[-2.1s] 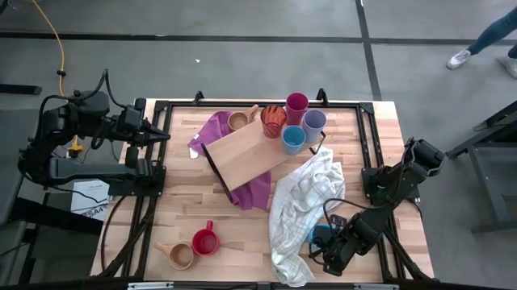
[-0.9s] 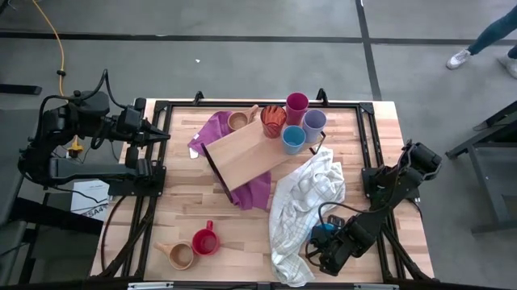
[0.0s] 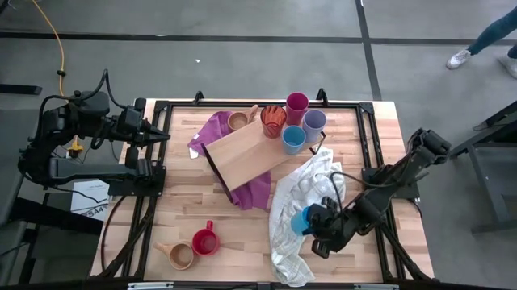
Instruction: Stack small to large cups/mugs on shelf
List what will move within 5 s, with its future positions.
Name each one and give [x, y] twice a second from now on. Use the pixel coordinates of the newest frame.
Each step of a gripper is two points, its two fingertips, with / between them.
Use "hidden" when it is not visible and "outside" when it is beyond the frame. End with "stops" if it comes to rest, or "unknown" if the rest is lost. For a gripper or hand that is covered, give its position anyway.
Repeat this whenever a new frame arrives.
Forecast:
bright blue mug: [305, 222] [293, 198] [281, 183] [270, 167] [268, 164] [268, 164] [269, 164] [269, 163] [270, 162] stops
robot's right gripper: [306, 230]/[306, 230] [297, 206]/[297, 206] [280, 183]/[280, 183] [275, 173]/[275, 173] [267, 177]/[267, 177] [271, 174]/[271, 174] [275, 174]/[275, 174] [276, 175]/[276, 175] [275, 172]/[275, 172] stops

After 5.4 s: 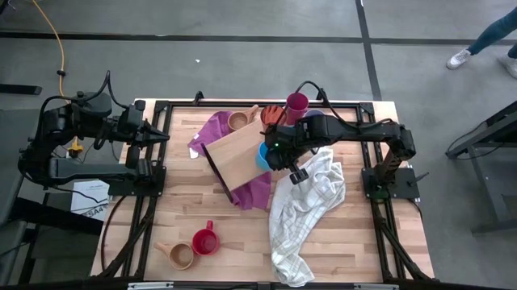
robot's right gripper: [275, 164]/[275, 164] [275, 161]/[275, 161] [276, 159]/[276, 159] [276, 161]/[276, 160] [277, 159]/[277, 159] [277, 160]/[277, 159] [275, 161]/[275, 160] [275, 161]/[273, 158] [273, 162]/[272, 158] [270, 163]/[269, 160] [263, 154]/[261, 151]

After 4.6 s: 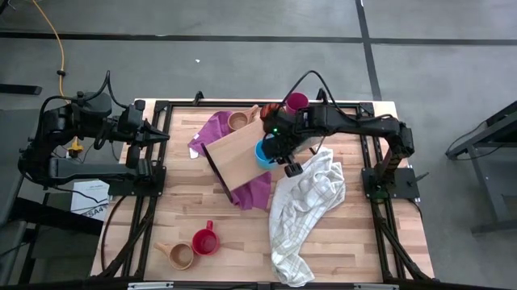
robot's left gripper: [170, 138]/[170, 138] [170, 139]/[170, 140] [167, 153]/[167, 153] [154, 173]/[154, 173] [152, 185]/[152, 186] [162, 176]/[162, 176] [162, 157]/[162, 157] [149, 160]/[149, 160] [169, 125]/[169, 125] [169, 133]/[169, 133] [170, 117]/[170, 117]
robot's right gripper: [270, 162]/[268, 159] [260, 152]/[258, 149] [273, 125]/[272, 125] [326, 91]/[326, 91] [351, 81]/[351, 81] [347, 81]/[347, 81] [347, 78]/[347, 78] [347, 78]/[347, 78] [348, 78]/[348, 78] [353, 80]/[353, 80] [354, 79]/[354, 79]

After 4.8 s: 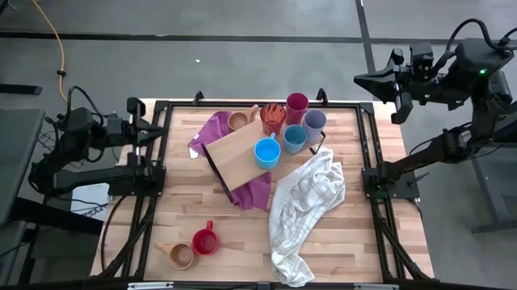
robot's left gripper: [169, 129]/[169, 130] [185, 122]/[185, 122] [184, 168]/[184, 169] [188, 211]/[188, 211] [184, 225]/[184, 225] [190, 231]/[190, 231] [194, 232]/[194, 232] [195, 231]/[196, 237] [196, 233]/[197, 237] [198, 231]/[199, 235] [199, 235]/[200, 239]
robot's right gripper: [354, 79]/[354, 79] [354, 80]/[354, 80] [356, 81]/[356, 81] [356, 81]/[356, 81] [355, 85]/[355, 85] [353, 94]/[353, 94] [353, 101]/[353, 101] [354, 106]/[354, 106] [354, 108]/[354, 108] [354, 110]/[354, 110] [357, 111]/[357, 111]

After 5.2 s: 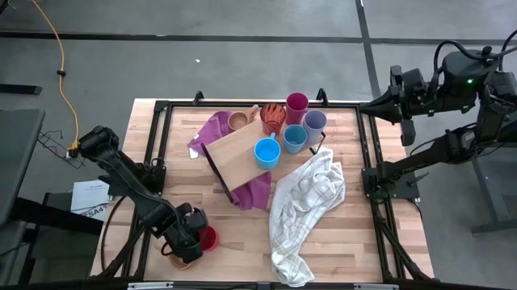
red mug: [205, 238] [205, 237] [205, 237] [206, 237] [206, 239] [206, 242] [208, 241] [213, 231] [213, 231] [211, 233] [210, 237]
robot's left gripper: [201, 236]/[202, 240] [200, 225]/[202, 229] [197, 225]/[198, 229] [197, 228]/[198, 232] [198, 229]/[199, 233] [198, 231]/[198, 231] [203, 231]/[203, 231] [209, 220]/[209, 220] [209, 221]/[209, 221] [206, 222]/[206, 222] [208, 227]/[208, 227]

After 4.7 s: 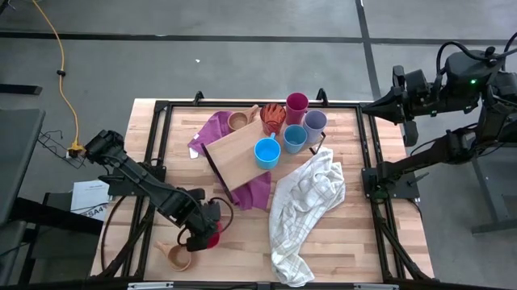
red mug: [209, 234] [211, 238] [212, 242] [213, 245] [213, 245] [213, 244] [213, 244] [213, 245] [213, 245] [216, 237] [224, 217]
robot's left gripper: [206, 224]/[206, 225] [210, 226]/[210, 226] [214, 232]/[214, 232] [215, 233]/[215, 233] [216, 232]/[216, 232] [217, 232]/[217, 233] [217, 231]/[216, 237] [215, 234]/[215, 234] [212, 237]/[212, 237] [217, 224]/[217, 224] [218, 203]/[218, 203]

